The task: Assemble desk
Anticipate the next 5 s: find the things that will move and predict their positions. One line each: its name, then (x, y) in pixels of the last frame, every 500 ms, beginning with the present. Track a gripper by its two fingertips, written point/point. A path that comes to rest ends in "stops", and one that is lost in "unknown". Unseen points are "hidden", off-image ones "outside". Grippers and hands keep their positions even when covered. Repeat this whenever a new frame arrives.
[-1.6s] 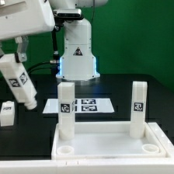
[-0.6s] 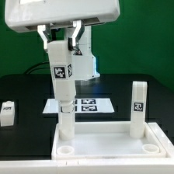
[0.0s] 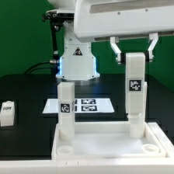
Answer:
white desk leg: (135, 88) (142, 97) (148, 107) (153, 116) (154, 118) (155, 120) (156, 122) (157, 123) (154, 123) (155, 123) (157, 123)
gripper: (125, 63)/(142, 62) (136, 68)/(152, 67) (142, 86)/(158, 85) (146, 91)/(162, 91) (148, 95)/(164, 95) (148, 99)/(164, 98) (138, 97)/outside (139, 98)/outside (145, 98)/(167, 99) (150, 97)/(166, 100) (163, 97)/(171, 101)

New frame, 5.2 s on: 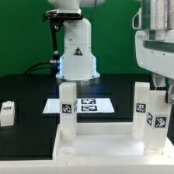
white desk leg: (157, 122) (151, 122) (152, 123) (154, 123) (153, 123) (153, 123) (152, 123) (150, 123) (151, 124) (154, 124) (158, 125)
gripper: (163, 97)/(171, 101) (145, 95)/outside (135, 102)/(172, 104) (146, 104)/(167, 105) (152, 104)/(165, 107) (153, 104)/(160, 108) (158, 104)/(159, 110) (152, 101)/(172, 108) (140, 100)/outside (149, 101)/(166, 103) (153, 100)/(161, 104)

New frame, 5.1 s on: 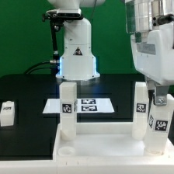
white desk leg: (158, 125) (158, 125) (156, 124) (154, 124) (155, 124) (158, 125) (153, 125) (154, 125) (155, 125) (153, 125) (155, 126)
gripper: (155, 100)/(160, 104) (155, 100)/(163, 103) (143, 103)/outside (138, 104)/outside (145, 105)/(157, 107) (152, 103)/(153, 106) (154, 103)/(153, 107) (147, 101)/(169, 107) (143, 106)/outside (149, 107)/(163, 110) (156, 107)/(159, 110)

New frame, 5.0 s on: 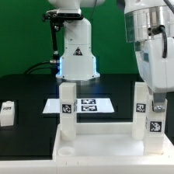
gripper: (156, 107)/(159, 110) (150, 104)/(172, 109) (143, 105)/outside (147, 108)/(171, 108) (149, 108)/(165, 109) (152, 107)/(163, 110) (161, 108)/(162, 112) (153, 108)/(167, 114) (145, 108)/(172, 113) (140, 109)/(171, 112) (146, 109)/(159, 112)

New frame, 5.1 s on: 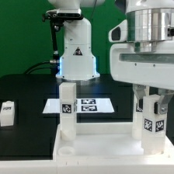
white desk leg: (154, 125) (149, 126) (146, 126) stops
white desk top: (108, 143) (104, 140) (102, 140) stops
white desk leg: (68, 110) (70, 103) (68, 104) (67, 106) stops
gripper: (146, 109)/(158, 112) (150, 108)/(149, 113) (149, 107)/(144, 115) (152, 96)/(147, 104) (152, 97)/(147, 106) (139, 75)/(142, 78) (136, 79)/(144, 82) (96, 66)/(113, 64) (91, 69)/(113, 67) (67, 66)/(90, 63) (60, 67)/(83, 63)

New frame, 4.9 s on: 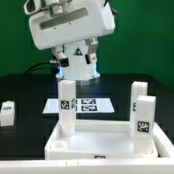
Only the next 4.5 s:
gripper: (66, 66)/(88, 63) (41, 69)/(63, 65) (33, 76)/(57, 72) (28, 85)/(54, 82) (5, 93)/(33, 89) outside/(27, 94) outside/(25, 103) outside/(19, 102) outside/(23, 105) outside/(20, 106)

